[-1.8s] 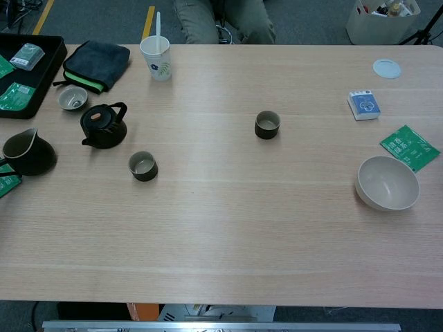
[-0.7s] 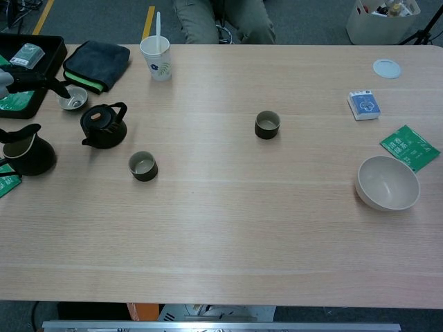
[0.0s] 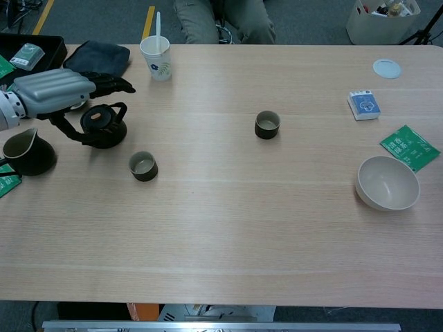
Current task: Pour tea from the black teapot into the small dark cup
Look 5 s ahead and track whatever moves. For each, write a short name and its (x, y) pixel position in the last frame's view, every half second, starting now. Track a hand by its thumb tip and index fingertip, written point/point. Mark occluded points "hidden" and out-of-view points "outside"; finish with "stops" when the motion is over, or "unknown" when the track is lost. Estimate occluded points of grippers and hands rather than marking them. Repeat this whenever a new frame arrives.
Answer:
black teapot: (105, 126) (105, 124) (104, 119) (100, 114) (96, 118) (93, 121) (92, 121) (92, 121) (84, 117) (77, 116) (77, 116)
five-fingered robot hand: (102, 136)/(135, 91) (108, 132)/(139, 89) (109, 124)/(139, 81) (103, 120)/(131, 78) (92, 126)/(120, 92) (86, 127)/(113, 92) (87, 125)/(119, 85) (105, 120)/(134, 79) (106, 104)/(126, 61) (97, 98)/(112, 55) (82, 104)/(106, 57)

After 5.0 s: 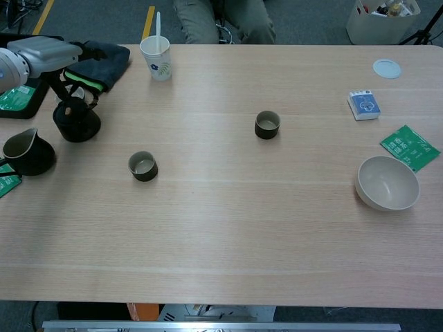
black teapot: (77, 116) (77, 116) (77, 116) (77, 116) (81, 119) (86, 122) (97, 128) (101, 129) stops
five-fingered robot hand: (82, 104)/(106, 57) (75, 82)/(77, 68) (69, 79)/(59, 80) (65, 98)/(57, 95) (68, 109)/(61, 105) (72, 120)/(65, 115) (80, 129)/(73, 125) (78, 111)/(72, 104) (95, 106)/(88, 93) (112, 111)/(105, 90) (116, 115)/(108, 97)

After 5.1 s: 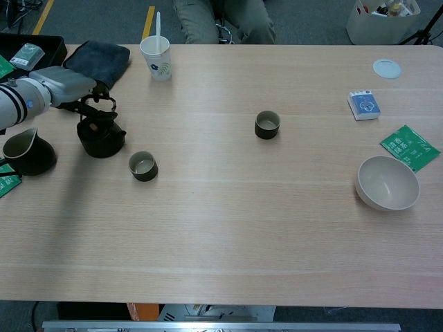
black teapot: (101, 129) (100, 133) (99, 136) (99, 138) (98, 139) (97, 140) (96, 142) stops
five-fingered robot hand: (117, 115)/(109, 98) (117, 115)/(107, 103) (105, 124)/(93, 111) (103, 133)/(91, 120) (110, 137)/(94, 126) (117, 141)/(98, 132) (114, 142)/(94, 135) (106, 146)/(87, 140) (107, 152)/(87, 145) (106, 160)/(87, 153) (107, 165)/(87, 160)

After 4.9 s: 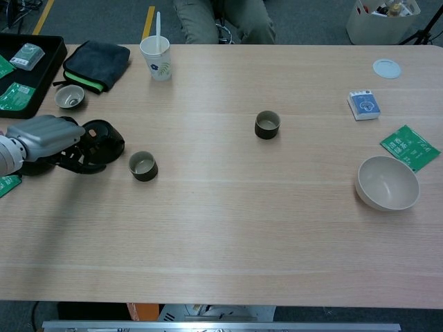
black teapot: (97, 143) (95, 147) (89, 146) (85, 139) (85, 123) (84, 113) (78, 110) (79, 118) (86, 128) (97, 133) (103, 133)
five-fingered robot hand: (106, 166)/(86, 162) (111, 162)/(90, 154) (115, 135)/(91, 132) (115, 114)/(90, 113) (110, 105)/(84, 101) (102, 98)/(80, 94) (96, 91)/(76, 86) (100, 104)/(83, 97) (110, 120)/(95, 112) (122, 129)/(108, 121) (129, 132)/(118, 124)

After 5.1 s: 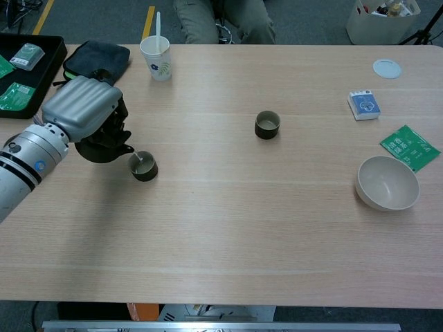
black teapot: (104, 133) (106, 132) (106, 132) (105, 131) (107, 133) (115, 137) (115, 123) (113, 117) (110, 117) (108, 120) (105, 121)
five-fingered robot hand: (131, 133)/(120, 125) (133, 135)/(123, 127) (132, 135)/(123, 128) (131, 134)/(122, 127) (132, 133)/(122, 126) (136, 130)/(120, 121) (133, 111)/(117, 103) (128, 101)/(112, 96) (121, 98)/(106, 96) (117, 101)/(104, 98) (117, 101)/(104, 96)

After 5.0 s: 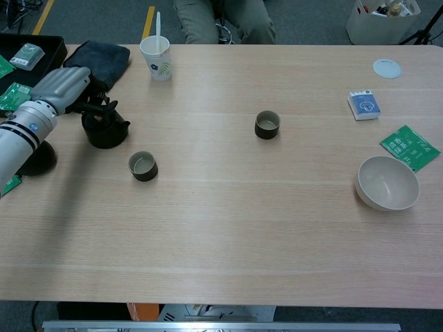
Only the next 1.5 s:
five-fingered robot hand: (117, 102)/(103, 98) (119, 92)/(114, 80) (94, 88)/(96, 64) (33, 107)/(36, 73)

